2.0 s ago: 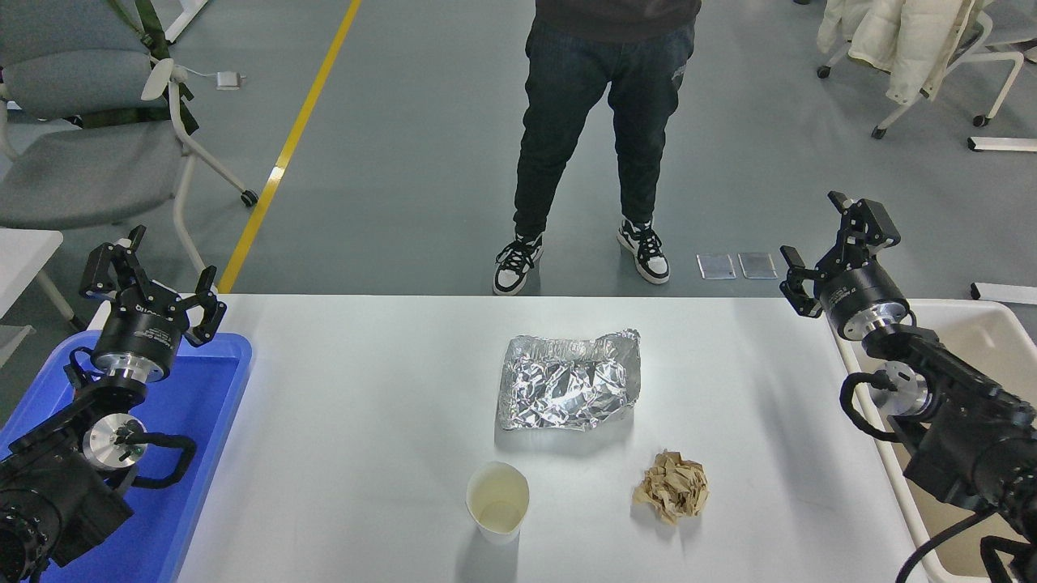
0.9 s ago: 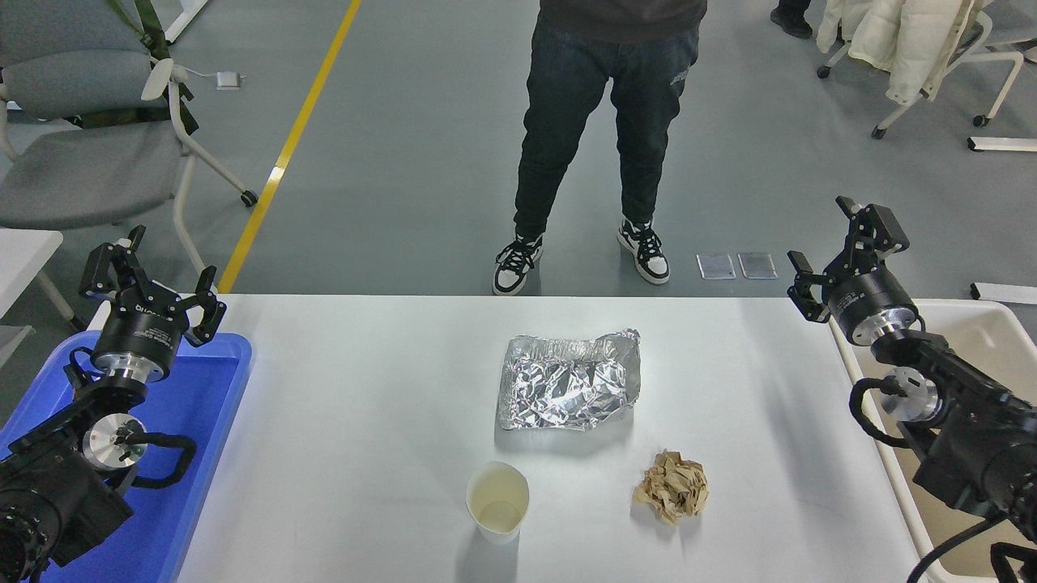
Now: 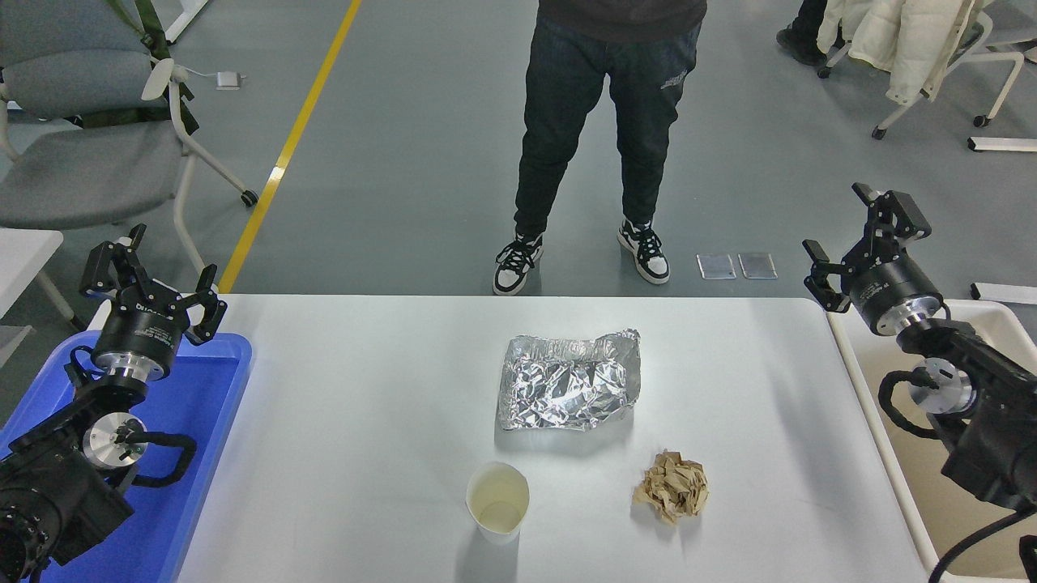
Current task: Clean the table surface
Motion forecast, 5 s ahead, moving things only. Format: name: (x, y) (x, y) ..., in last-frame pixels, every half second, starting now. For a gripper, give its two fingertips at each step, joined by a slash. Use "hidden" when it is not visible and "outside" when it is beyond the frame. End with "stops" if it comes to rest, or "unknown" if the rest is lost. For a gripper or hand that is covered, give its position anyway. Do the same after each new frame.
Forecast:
robot's right gripper: (859, 183)/(813, 235) (849, 175)/(810, 234) (729, 196)/(743, 252) (625, 304)/(673, 324) (563, 441)/(616, 419) (515, 501)/(568, 463) (520, 502)/(577, 472) (478, 515)/(543, 494) (489, 500)/(544, 481) (513, 512)/(513, 512) (518, 490)/(518, 490)

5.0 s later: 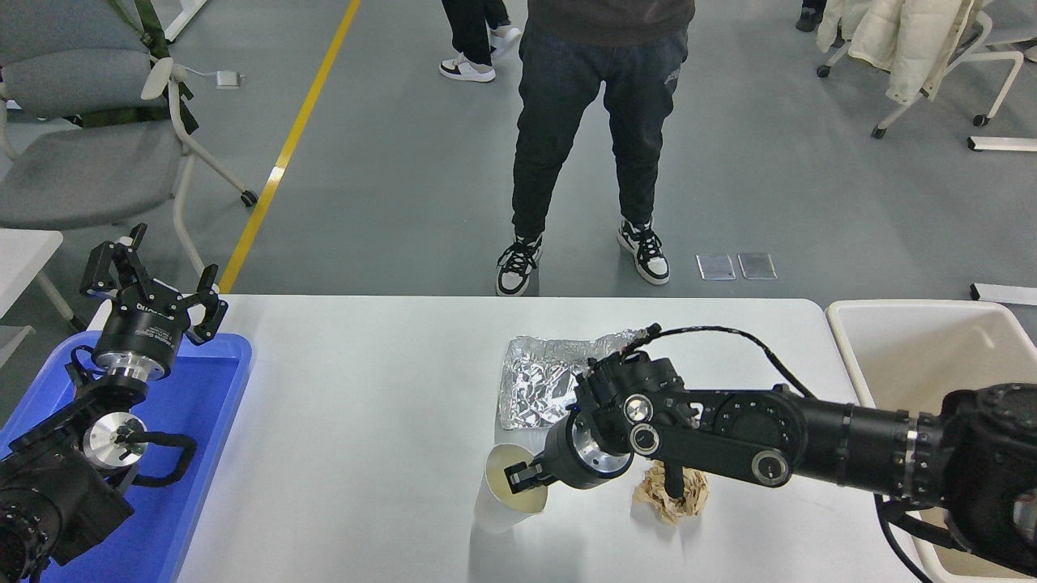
white paper cup: (510, 486) (536, 372) (603, 298) (750, 238) (920, 241) (1010, 281) (1024, 360) (1008, 405) (1008, 419) (913, 495) hidden
robot's right gripper: (518, 490)/(518, 490) (546, 371)/(546, 371) (602, 302)/(602, 302) (768, 237)/(768, 237) (950, 228)/(950, 228) outside outside (1034, 417)/(1034, 417) (1024, 421)/(1035, 442) (1035, 402)/outside outside

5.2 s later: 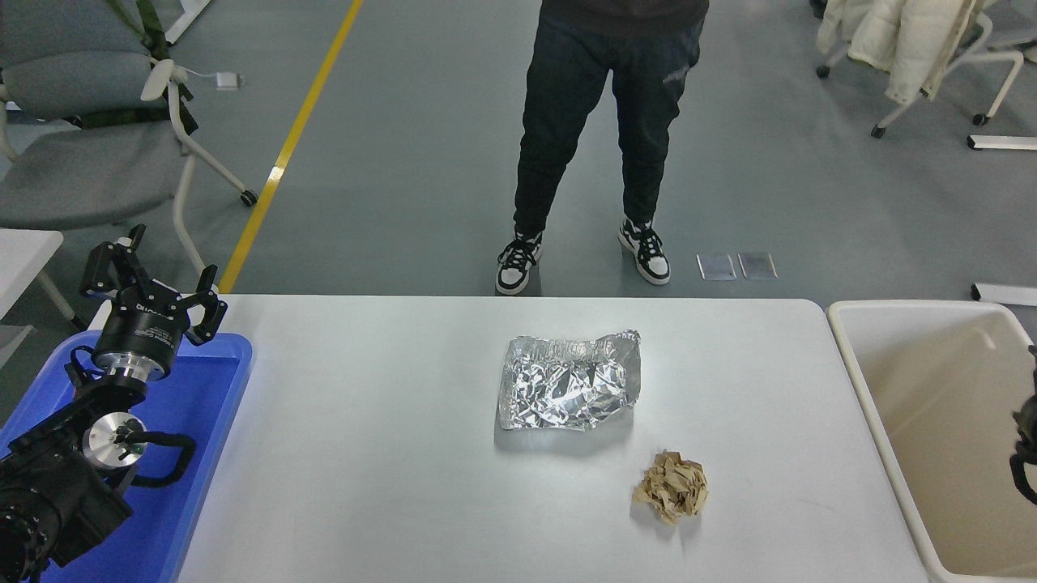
robot's right gripper: (1035, 337)/(1019, 398) (933, 267)/(887, 320) (886, 243)/(829, 288) (879, 230)/(822, 274) (827, 213)/(789, 270) (781, 212)/(778, 277) (691, 283)/(732, 324) (615, 345)/(670, 363) (587, 365)/(641, 374) (590, 372)/(637, 379) (619, 378)/(619, 378)

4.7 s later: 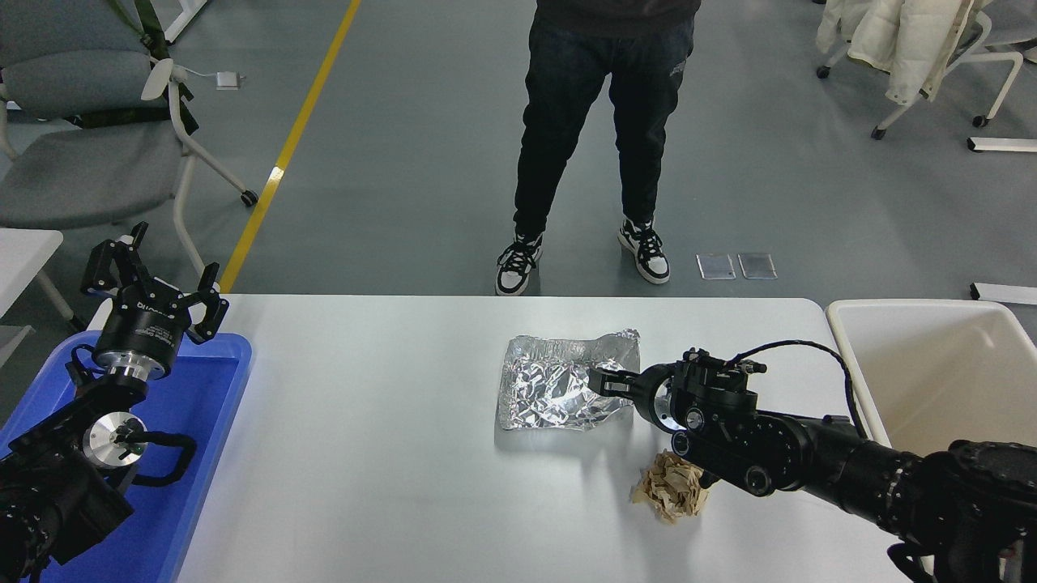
aluminum foil tray: (569, 382) (566, 381) (560, 370) (574, 320) (600, 258) (669, 247) (836, 253) (976, 286) (1008, 347) (1000, 401) (975, 431)
robot's right gripper: (603, 375)/(628, 378) (620, 376)/(620, 376) (610, 364)/(610, 364) (630, 318)/(630, 318) (661, 243)/(661, 243) (719, 238)/(719, 238) (893, 253)/(893, 253) outside outside outside outside

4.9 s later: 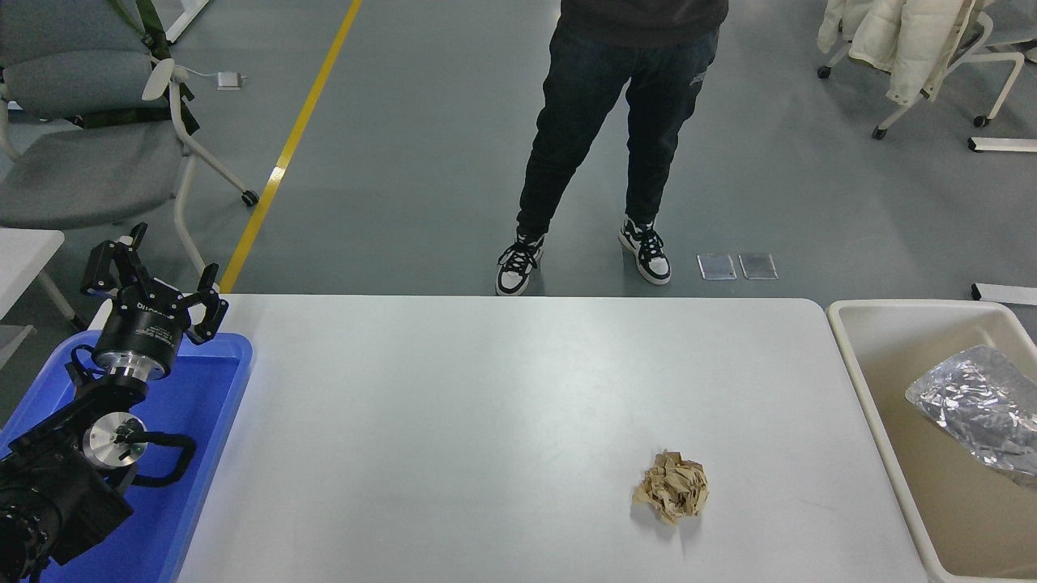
aluminum foil tray: (985, 413) (936, 506) hidden hidden hidden hidden hidden hidden hidden hidden hidden
robot's right gripper: outside outside outside outside/(1025, 379) (953, 255)/(900, 308) (903, 231)/(845, 277) (862, 230)/(814, 279) (810, 228)/(785, 290) (720, 333)/(744, 390) (656, 435)/(711, 452) (636, 474)/(694, 471)

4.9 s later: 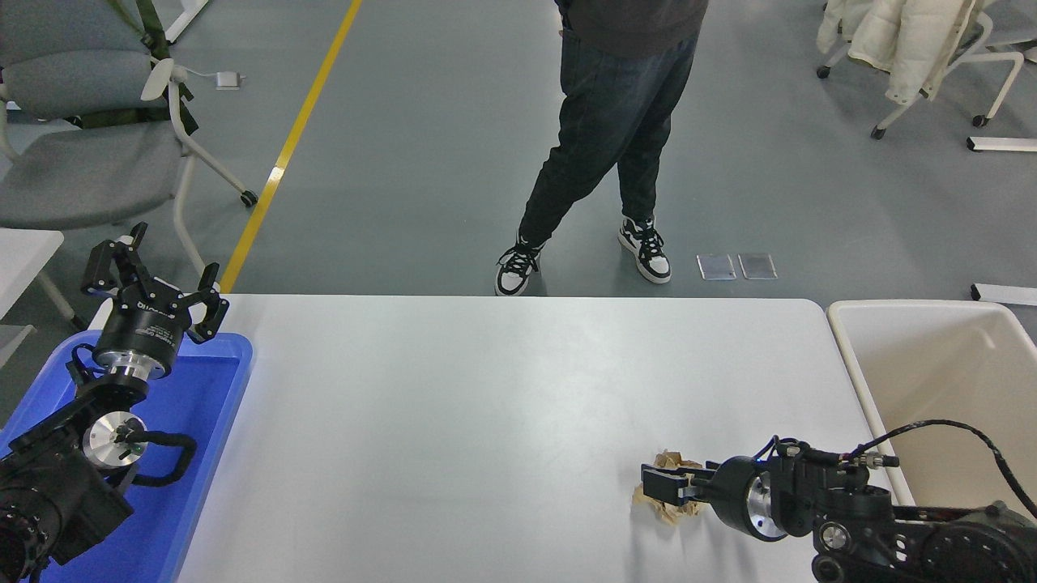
crumpled brown paper ball: (672, 487) (674, 485) (668, 490) (665, 482) (686, 441) (732, 358) (775, 285) (891, 244) hidden hidden (1001, 405)
robot's right gripper: (637, 471)/(695, 469) (635, 477)/(693, 475) (647, 485)/(655, 485) (653, 486)/(653, 486) (675, 435)/(675, 435) (724, 357)/(724, 357) (766, 266)/(766, 266) (868, 225)/(868, 225) outside outside outside

